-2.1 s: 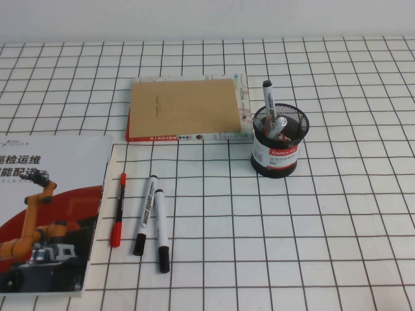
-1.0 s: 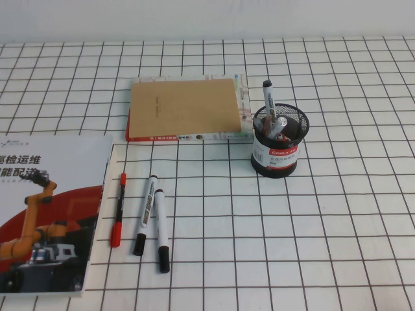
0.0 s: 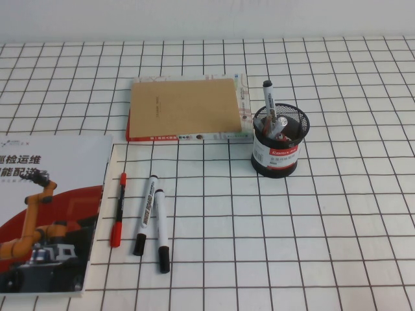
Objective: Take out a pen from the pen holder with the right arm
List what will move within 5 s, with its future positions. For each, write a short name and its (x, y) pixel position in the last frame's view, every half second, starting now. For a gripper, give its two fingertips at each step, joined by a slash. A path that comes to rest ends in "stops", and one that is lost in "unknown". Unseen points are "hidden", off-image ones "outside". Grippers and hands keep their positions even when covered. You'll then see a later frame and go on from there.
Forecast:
black robot gripper: outside outside (374, 162)/(384, 159) (317, 150)/(332, 144) (288, 148)/(311, 139) (269, 142)/(295, 129) (266, 133)/(290, 122) (270, 133)/(291, 124) (277, 131)/(292, 124) (282, 128)/(292, 122) (283, 127)/(293, 121)

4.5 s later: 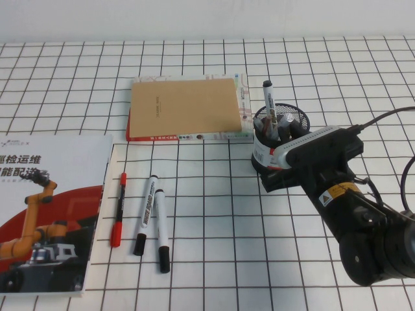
red gel pen: (279, 143) (279, 141) (279, 140) (296, 114) (307, 97) (271, 156) (229, 207) (200, 215) (190, 220) (181, 225) (175, 227)
white marker with black cap: (271, 121) (267, 123) (263, 125) stops
translucent white pen: (274, 136) (273, 135) (272, 135) (279, 134) (286, 133) (286, 134) hidden (286, 134) stops
black robot gripper: (282, 128)/(292, 122) (283, 127)/(293, 121) (284, 125)/(294, 120) (301, 98)/(313, 93) (312, 77)/(326, 72) (275, 124)/(287, 119) (225, 173)/(234, 169) (192, 181)/(202, 177) (183, 183)/(193, 180) (174, 184)/(185, 182) (191, 188)/(202, 186)

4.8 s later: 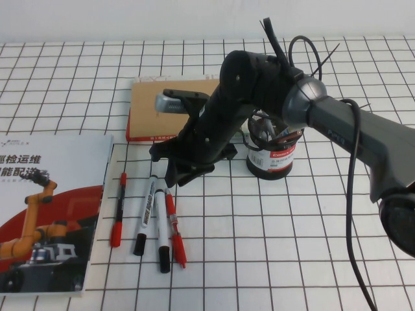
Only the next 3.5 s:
black robot gripper: (169, 185)/(180, 184) (225, 192)/(235, 188) (281, 198)/(290, 192) (350, 225)/(358, 217) (399, 255)/(407, 247) outside outside outside

